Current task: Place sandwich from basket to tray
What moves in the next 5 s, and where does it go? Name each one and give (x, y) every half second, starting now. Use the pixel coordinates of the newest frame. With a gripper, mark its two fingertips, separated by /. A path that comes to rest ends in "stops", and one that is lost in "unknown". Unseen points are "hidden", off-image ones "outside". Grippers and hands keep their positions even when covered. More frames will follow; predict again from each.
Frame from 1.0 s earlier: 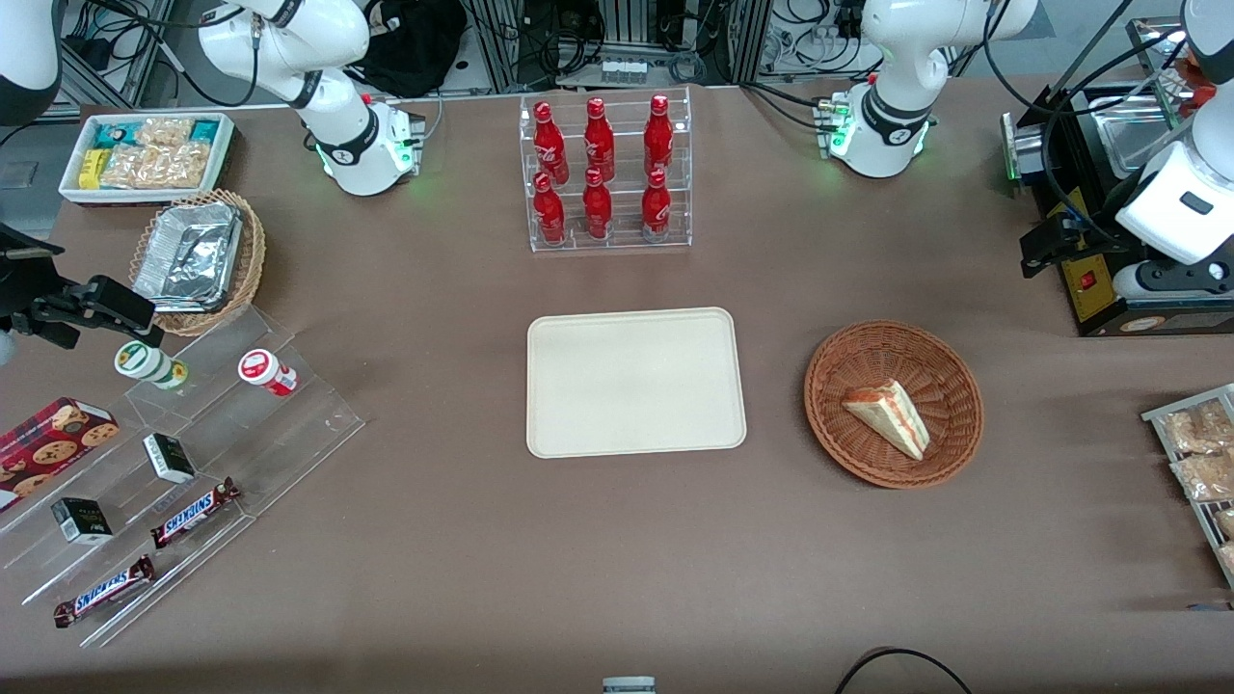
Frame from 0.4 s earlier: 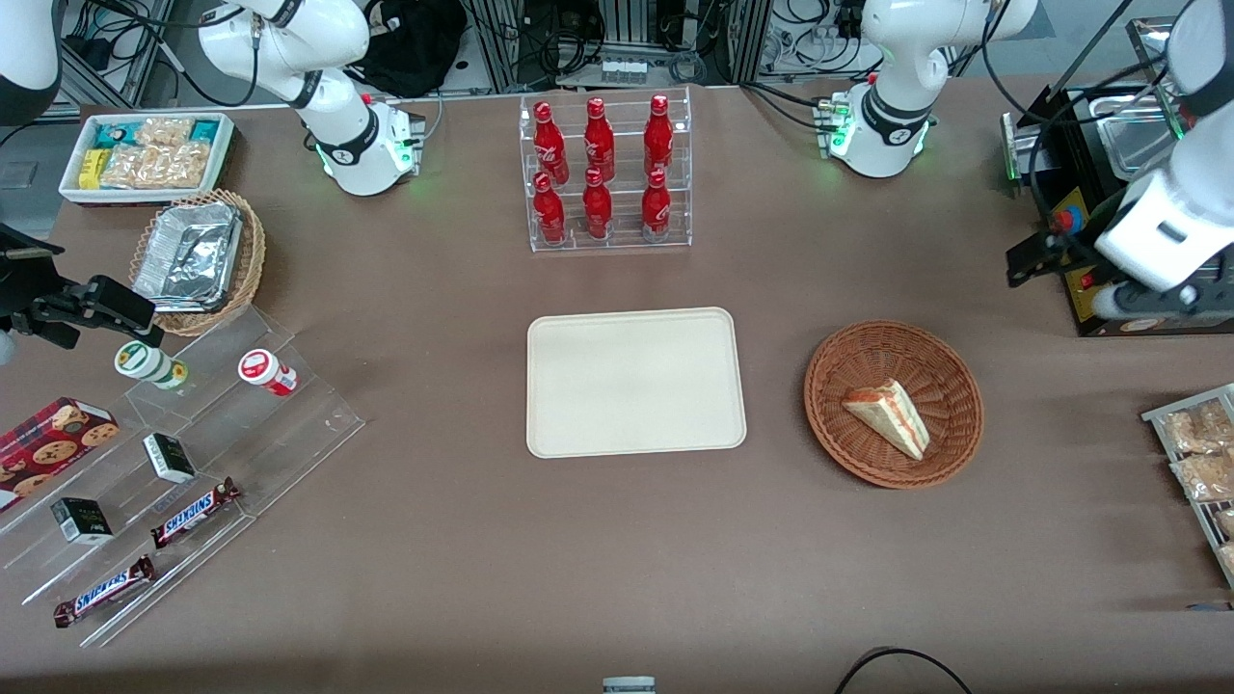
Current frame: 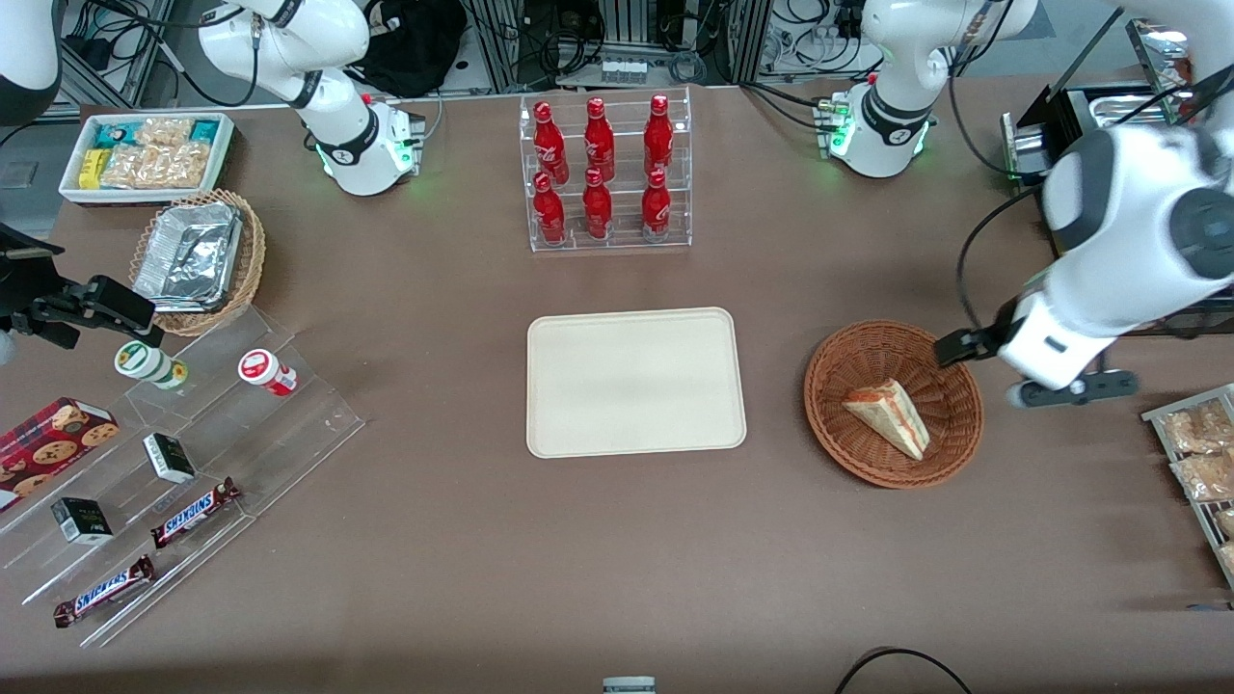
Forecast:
triangular sandwich: (889, 416) (889, 416) (889, 416) (889, 419) (890, 421) (898, 405) (826, 394) (726, 386) (645, 376) (630, 378) (629, 380)
gripper: (941, 363)/(1005, 353) (898, 392)/(943, 365) (879, 409)/(912, 373) (875, 419)/(906, 384) (878, 424)/(895, 404) (894, 405)/(900, 399) (839, 385)/(847, 380) (684, 368)/(690, 366) (641, 353)/(647, 353) (627, 363)/(632, 363) (625, 363)/(634, 363)

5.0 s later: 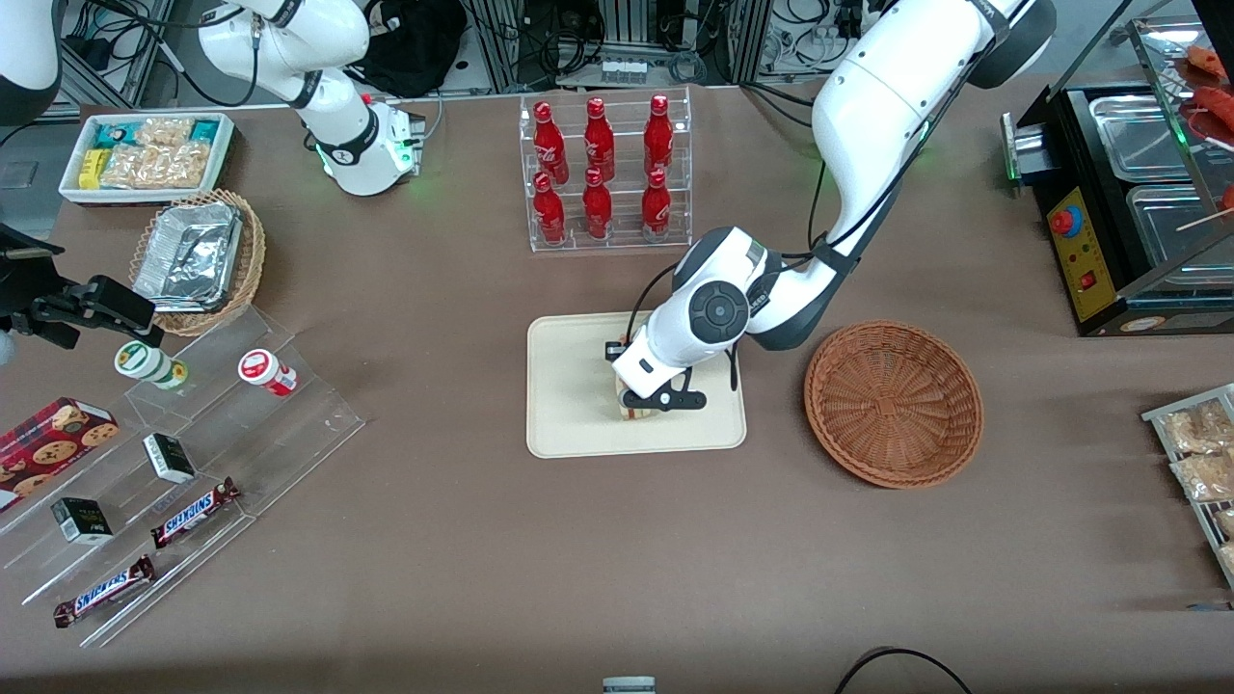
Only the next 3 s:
gripper: (626, 363)/(633, 363) (620, 362)/(638, 363) (605, 363)/(646, 365) (672, 339)/(732, 338) (844, 313)/(912, 299) (943, 283)/(1016, 272) (1002, 267)/(1077, 259)

